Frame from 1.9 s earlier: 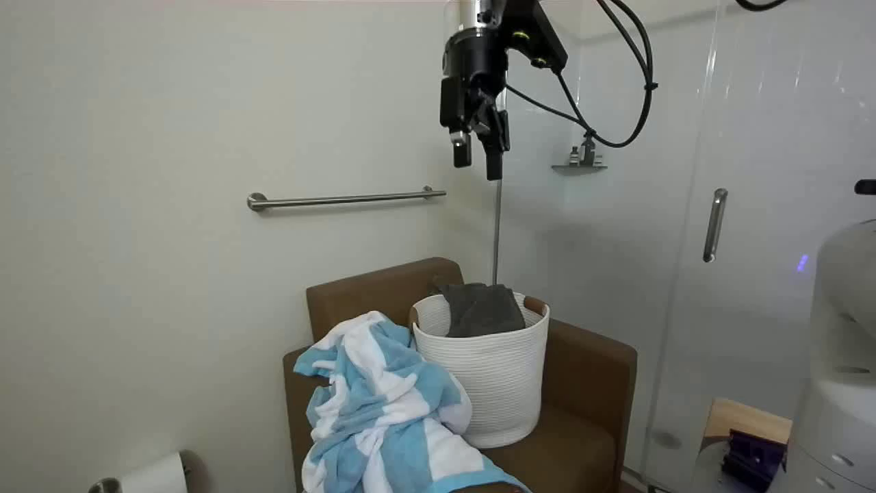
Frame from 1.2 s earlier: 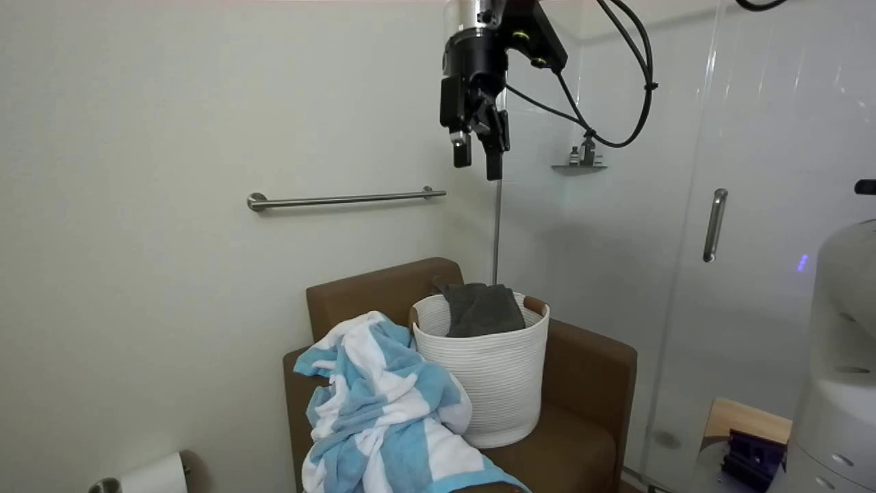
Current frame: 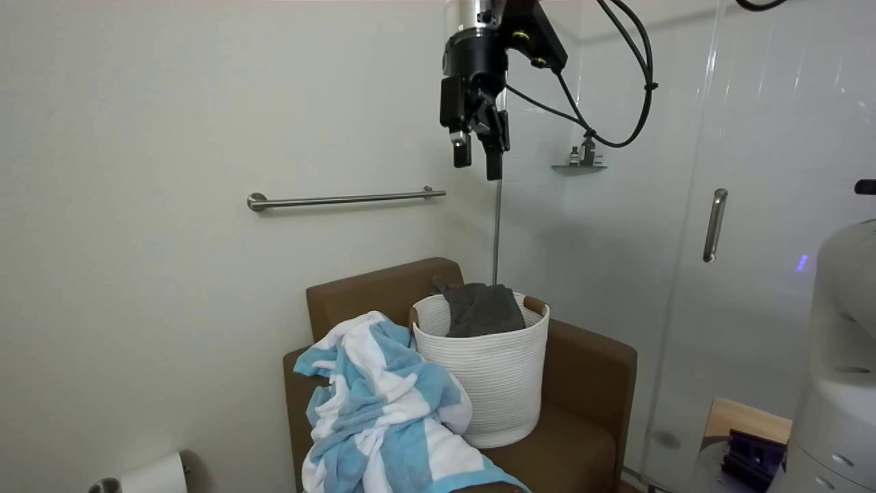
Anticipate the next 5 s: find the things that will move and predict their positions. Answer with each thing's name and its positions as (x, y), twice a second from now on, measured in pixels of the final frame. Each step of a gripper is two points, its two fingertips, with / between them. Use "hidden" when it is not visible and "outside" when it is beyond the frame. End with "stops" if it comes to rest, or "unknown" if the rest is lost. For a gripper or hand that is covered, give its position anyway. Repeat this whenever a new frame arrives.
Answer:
gripper: (495, 179)/(464, 169) (475, 169)/(443, 157) (409, 146)/(370, 135) (390, 203)/(351, 204) (394, 216)/(358, 218) (404, 212)/(367, 212) (432, 219)/(398, 215) (460, 228)/(428, 223) (471, 231)/(441, 226) (457, 249)/(428, 243) (463, 252)/(440, 242)

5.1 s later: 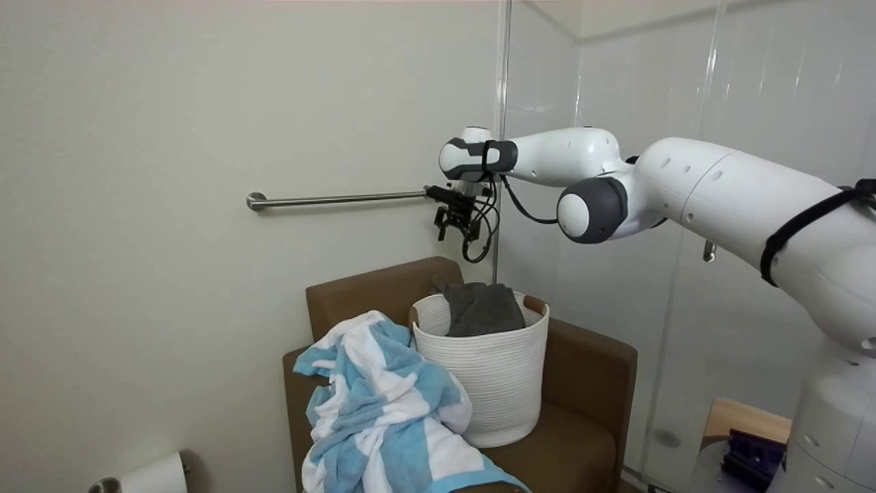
gripper: (465, 252)/(443, 242) (484, 261)/(468, 252) (496, 272)/(482, 266) (490, 270)/(477, 263) (470, 267)/(466, 257) (474, 275)/(480, 265) (480, 290)/(492, 283) (479, 292)/(491, 285) (458, 291)/(474, 281) (491, 292)/(507, 280) (482, 310)/(497, 298)

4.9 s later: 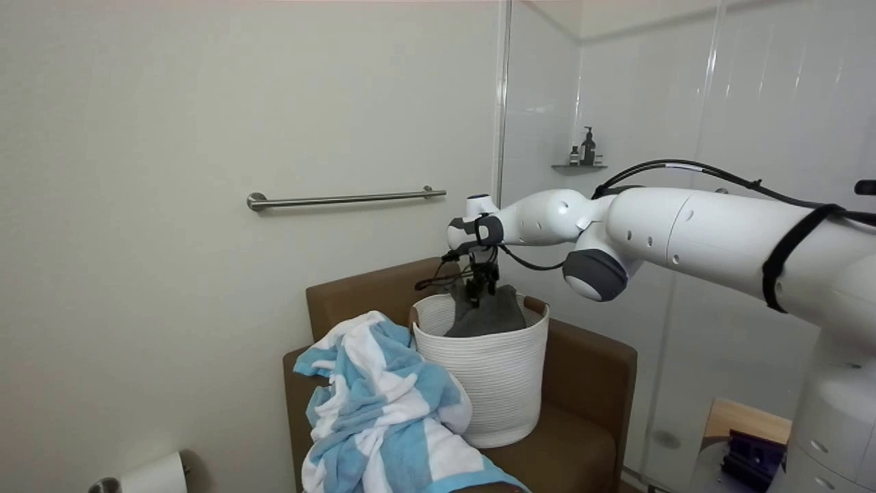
gripper: (478, 306)/(493, 294) (493, 299)/(511, 288) (495, 292)/(516, 286) (505, 293)/(529, 290) (505, 303)/(528, 301) (491, 293)/(513, 290) (489, 295)/(509, 293) (495, 299)/(504, 298) (491, 310)/(492, 310) (476, 313)/(478, 313) (471, 305)/(472, 304)

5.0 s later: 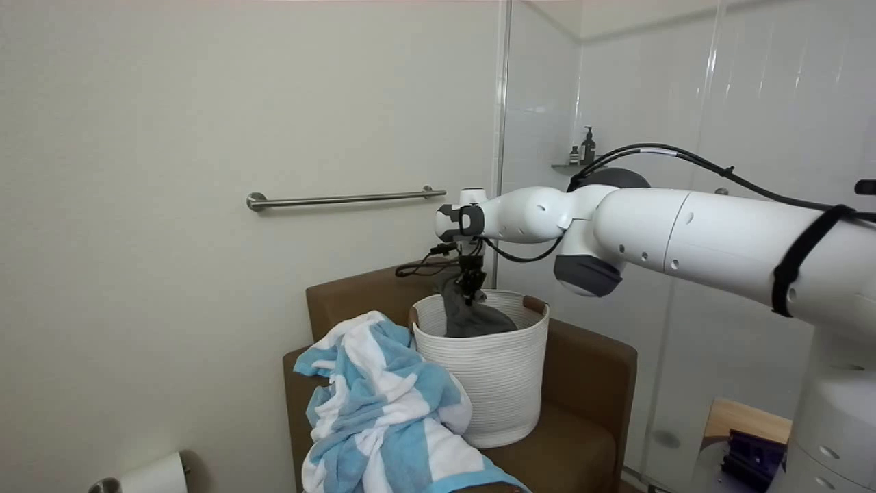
dark gray towel: (474, 315) (475, 314) (478, 313) (480, 313) (483, 303) (485, 294) (488, 291) (491, 289) (469, 270) (414, 256) (384, 255)
gripper: (471, 305)/(472, 304) (480, 298)/(481, 296) (486, 294)/(488, 293) (497, 295)/(499, 294) (501, 269)/(502, 267) (505, 248)/(507, 246) (515, 234)/(516, 232) (513, 237)/(514, 235) (477, 202)/(479, 201) (427, 148)/(429, 146) (401, 150)/(403, 149)

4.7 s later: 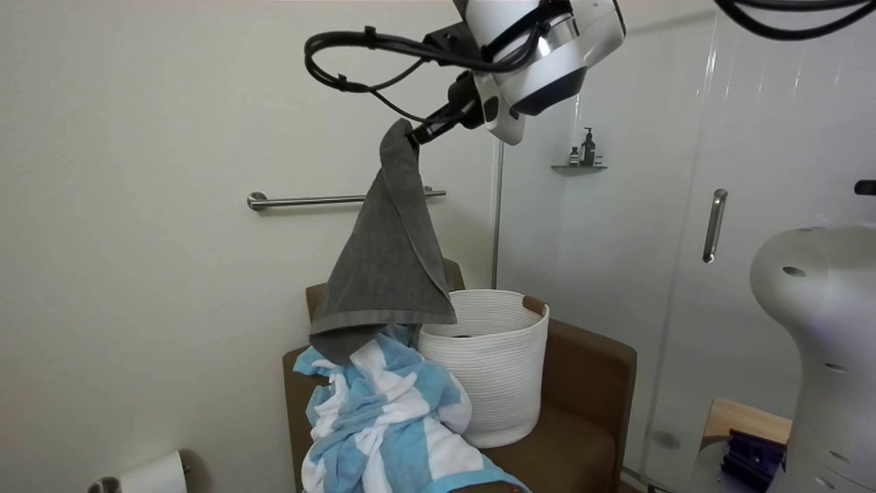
dark gray towel: (385, 256) (384, 253) (383, 251) (368, 229) (352, 207) (338, 198) (365, 196) (318, 351) (316, 391) (325, 383) (324, 383)
gripper: (408, 144)/(410, 142) (401, 151)/(403, 149) (389, 145)/(391, 143) (407, 127)/(409, 126) (368, 116)/(370, 114) (355, 99)/(358, 97) (354, 104)/(360, 100) (348, 95)/(368, 82) (343, 137)/(367, 117) (375, 250)/(389, 227) (399, 302)/(405, 281)

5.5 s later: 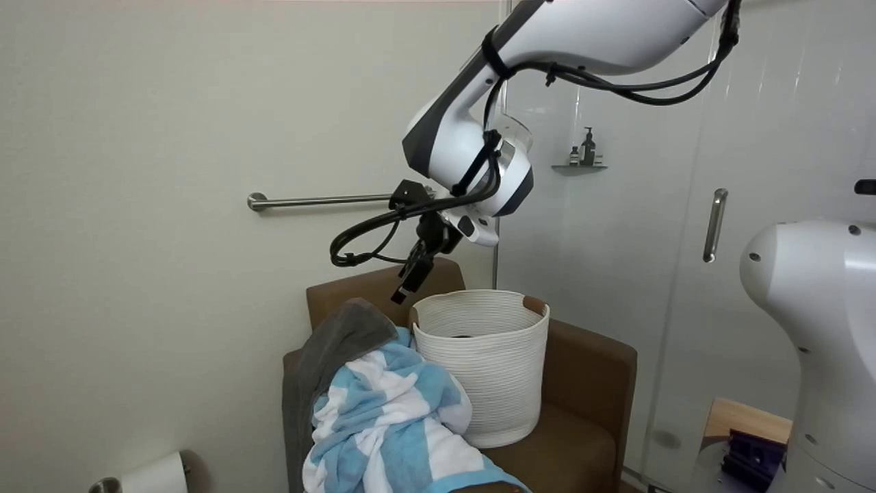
blue and white striped towel: (391, 420) (391, 420) (391, 422) (391, 423) (392, 425) (393, 426) (392, 426) (388, 423) (386, 414) (383, 403) (385, 394)
gripper: (396, 301)/(402, 280) (386, 306)/(389, 294) (375, 349)/(382, 335) (377, 383)/(388, 361) (402, 388)/(411, 370) (407, 391)/(412, 383) (405, 391)/(406, 389) (393, 382)/(393, 380) (357, 344)/(358, 342) (359, 301)/(361, 299) (386, 270)/(388, 269)

